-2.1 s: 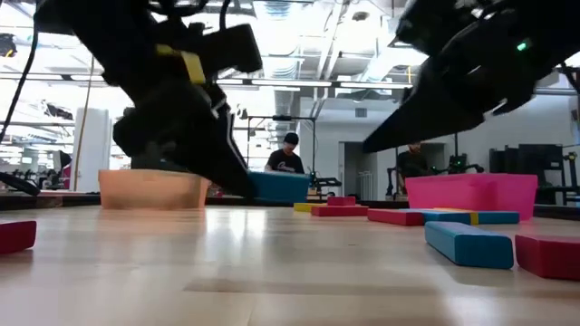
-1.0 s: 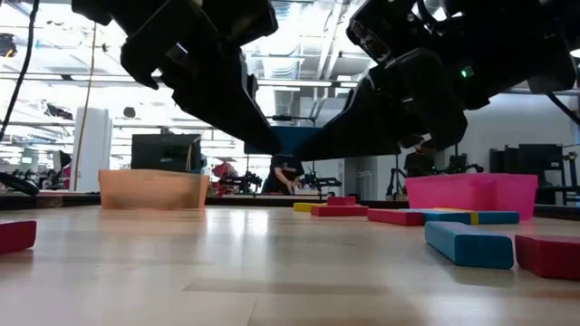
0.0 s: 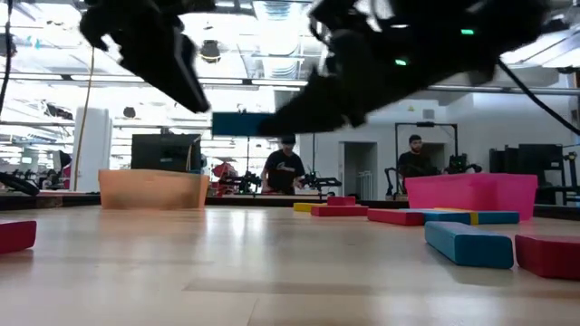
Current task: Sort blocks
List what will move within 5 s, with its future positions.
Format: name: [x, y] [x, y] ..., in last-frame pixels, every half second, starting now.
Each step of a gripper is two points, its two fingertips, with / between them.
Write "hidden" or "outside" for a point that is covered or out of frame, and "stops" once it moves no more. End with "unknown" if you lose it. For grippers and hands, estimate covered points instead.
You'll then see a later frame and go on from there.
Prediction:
blue block: [247, 124] [222, 86] [201, 101] [182, 118] [171, 131] [168, 144] hidden hidden hidden hidden hidden
robot's left gripper: [210, 111]/[203, 112] [128, 124]/[121, 124] [118, 130]/[109, 124] [122, 125]/[115, 117] [123, 124]/[116, 116] [124, 123]/[118, 113] [124, 123]/[118, 113] [125, 122]/[119, 113] [138, 99]/[126, 88] [142, 92]/[128, 83] [142, 93]/[127, 83]
robot's right gripper: [261, 130]/[263, 131] [226, 87]/[229, 89] [197, 88]/[201, 90] [184, 125]/[188, 126] [173, 130]/[177, 131] [170, 146]/[174, 147] [169, 144]/[176, 146] [168, 140]/[182, 145] [197, 83]/[207, 91] [252, 42]/[257, 53] [305, 19]/[306, 33]

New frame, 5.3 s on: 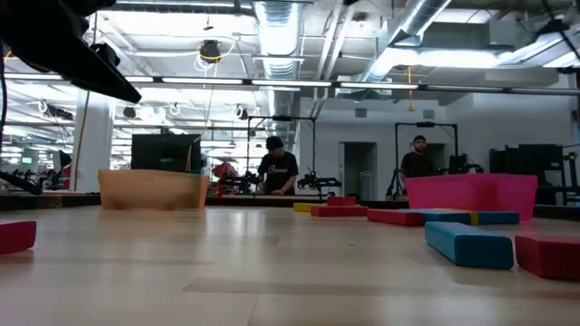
blue block: [489, 217] [489, 217] [489, 217] [489, 217] [489, 217] [489, 217] [489, 217] [489, 217] [493, 218] [474, 186] [449, 141]
red block: [395, 216] [395, 216] [395, 216] [395, 216] [395, 216] [395, 216] [395, 216] [395, 216] [395, 216] [376, 217] [364, 217]
blue block: [437, 216] [437, 216] [437, 216] [437, 216] [437, 216] [437, 216] [437, 216] [437, 216] [437, 216] [412, 217] [397, 217]
yellow block: [456, 216] [456, 216] [456, 216] [456, 216] [456, 216] [456, 216] [456, 216] [456, 216] [456, 216] [439, 216] [430, 216]
robot's left gripper: [141, 99]/[127, 90] [144, 106]/[130, 99] [121, 96]/[95, 78] [100, 110]/[59, 90] [143, 129]/[118, 121] [160, 133]/[141, 129] [166, 132]/[148, 128] [167, 131]/[148, 128] [169, 131]/[151, 129] [182, 108]/[163, 105] [229, 54]/[218, 53]
robot's right gripper: outside/[347, 1] outside outside outside/[462, 14] [489, 45]/[461, 72] [494, 125]/[472, 139] [504, 187]/[489, 189] [492, 220]/[478, 212] [492, 223]/[480, 217] [480, 209]/[475, 208] [448, 131]/[440, 138]

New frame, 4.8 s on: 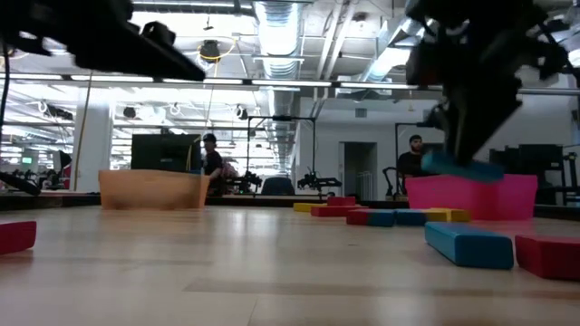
blue block: [462, 167] [430, 101] [410, 62] [445, 93] [435, 153] [426, 212] [424, 224] stops
red block: [364, 217] [364, 217] [364, 217] [364, 217] [364, 217] [364, 217] [364, 217] [364, 217] [347, 216] [340, 216] [340, 216]
blue block: [397, 217] [397, 217] [397, 217] [397, 217] [397, 217] [397, 217] [397, 217] [397, 217] [373, 217] [366, 216] [366, 216]
yellow block: [430, 216] [430, 216] [430, 216] [430, 216] [430, 216] [430, 216] [430, 216] [430, 216] [411, 216] [405, 216] [405, 216]
robot's left gripper: [207, 77]/[190, 74] [248, 17]/[236, 16] [332, 31]/[322, 40] [341, 70]/[327, 83] [333, 84]/[315, 95] [321, 103]/[301, 114] [312, 116]/[290, 127] [305, 124]/[283, 134] [298, 132]/[274, 142] stops
robot's right gripper: [458, 164]/[452, 168] [427, 90]/[418, 101] [409, 48]/[399, 62] [441, 81]/[431, 95] [455, 196]/[438, 207] [477, 162]/[453, 169] [460, 195]/[445, 189] [439, 207]/[429, 200] [419, 212]/[411, 211] [450, 207]/[438, 208] [402, 196]/[395, 200]

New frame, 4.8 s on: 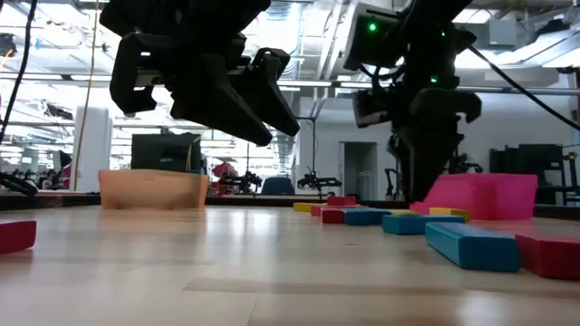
yellow block: [405, 216] [405, 216] [413, 216] [434, 217] [451, 218] [451, 216] [452, 214] [449, 212] [444, 211] [415, 192] [389, 128]
robot's left gripper: [299, 132]/[275, 142] [300, 130]/[277, 140] [299, 132]/[275, 141] [300, 130]/[276, 140] [299, 132]/[274, 142] [298, 133]/[275, 142] [298, 133]/[274, 142] [298, 133]/[275, 141] [299, 132]/[275, 141] [316, 115]/[300, 123] [329, 59]/[319, 62]
robot's right gripper: [419, 201]/[410, 203] [406, 207]/[397, 207] [439, 220]/[427, 216] [440, 195]/[423, 194] [472, 193]/[435, 185] [465, 190]/[426, 180] [462, 215]/[422, 202] [465, 226]/[429, 215] [454, 223]/[445, 220] [430, 205]/[423, 201] [393, 141]/[389, 139]

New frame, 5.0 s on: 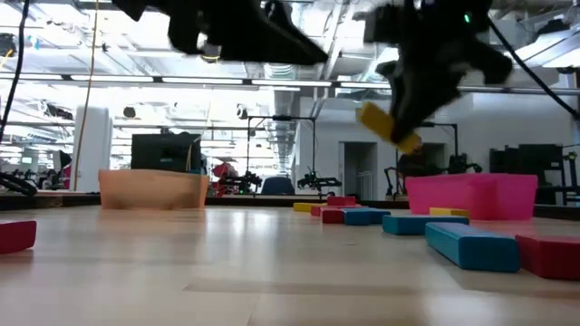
yellow block: [389, 128] [363, 74] [346, 39] [344, 35] [347, 29] [348, 24] [353, 16] [354, 11] [349, 9] [342, 8] [343, 16]
robot's left gripper: [329, 59]/[319, 62] [335, 11]/[341, 10] [340, 20]/[345, 13] [342, 16]/[344, 14] [344, 6]/[346, 5] [345, 0]/outside [345, 0]/outside [342, 22]/[342, 20] stops
robot's right gripper: [393, 141]/[389, 139] [353, 65]/[351, 66] [345, 49]/[344, 50] [342, 46]/[341, 47] [356, 63]/[352, 62] [362, 48]/[360, 49] [371, 41]/[368, 43] [385, 5]/[381, 9] outside outside outside

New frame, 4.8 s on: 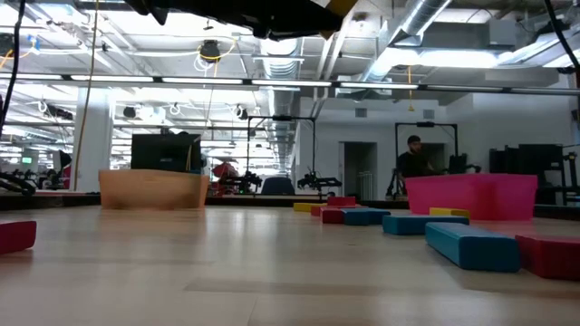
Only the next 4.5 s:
yellow block: [340, 8] [349, 27] [386, 89] [419, 118] [451, 146] [478, 169] hidden hidden hidden hidden
red block: [13, 236] [13, 236] [13, 236] [13, 236] [13, 236] [13, 236] [13, 236] [13, 236] [55, 228] [98, 220]
robot's left gripper: [342, 22]/[343, 20] [338, 31]/[341, 29] [320, 68]/[326, 71] [296, 111]/[293, 115] [256, 135]/[232, 138] [176, 157]/[124, 161] [20, 153]/outside outside outside [94, 229]/[69, 240]
robot's right gripper: outside [362, 2]/[360, 4] [389, 67]/[389, 67] [439, 110]/[440, 109] [474, 151]/[475, 150] [465, 164]/[469, 160] [456, 164]/[462, 158] [440, 148]/[445, 144] [426, 101]/[427, 104] [448, 29]/[431, 46]

